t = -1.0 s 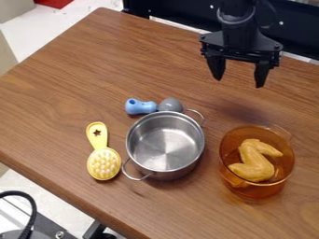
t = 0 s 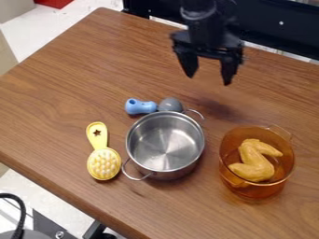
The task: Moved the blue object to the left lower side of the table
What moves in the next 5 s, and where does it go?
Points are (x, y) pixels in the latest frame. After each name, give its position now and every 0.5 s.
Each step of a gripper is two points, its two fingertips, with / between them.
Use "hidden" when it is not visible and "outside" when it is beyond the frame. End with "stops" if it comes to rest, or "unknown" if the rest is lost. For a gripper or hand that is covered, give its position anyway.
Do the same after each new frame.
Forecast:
blue-handled gray scoop: (154, 106) (154, 106) (154, 106) (154, 106) (154, 106) (154, 106) (154, 106) (154, 106) (153, 105) (151, 100) (148, 96)
black robot gripper: (190, 77)/(227, 85) (163, 70)/(189, 85) (138, 68)/(154, 88) (136, 75)/(141, 95) (125, 71)/(129, 91) (125, 76)/(127, 98) (125, 84)/(126, 107) (128, 94)/(127, 118) (135, 99)/(133, 121) (134, 98)/(136, 115) (134, 97)/(138, 109)

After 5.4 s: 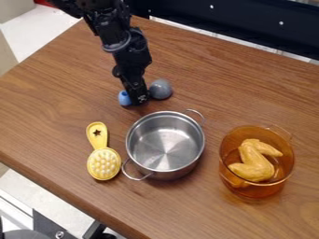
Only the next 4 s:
blue-handled gray scoop: (146, 93) (124, 95) (102, 98) (79, 103) (72, 112) (74, 115) (76, 114) stops
black robot gripper: (134, 97)/(140, 104) (112, 100)/(118, 107) (89, 104)/(96, 111) (68, 109)/(75, 116) (61, 118)/(69, 125) (60, 116)/(80, 129) (57, 105)/(86, 120) (63, 86)/(91, 100) (74, 78)/(102, 92)

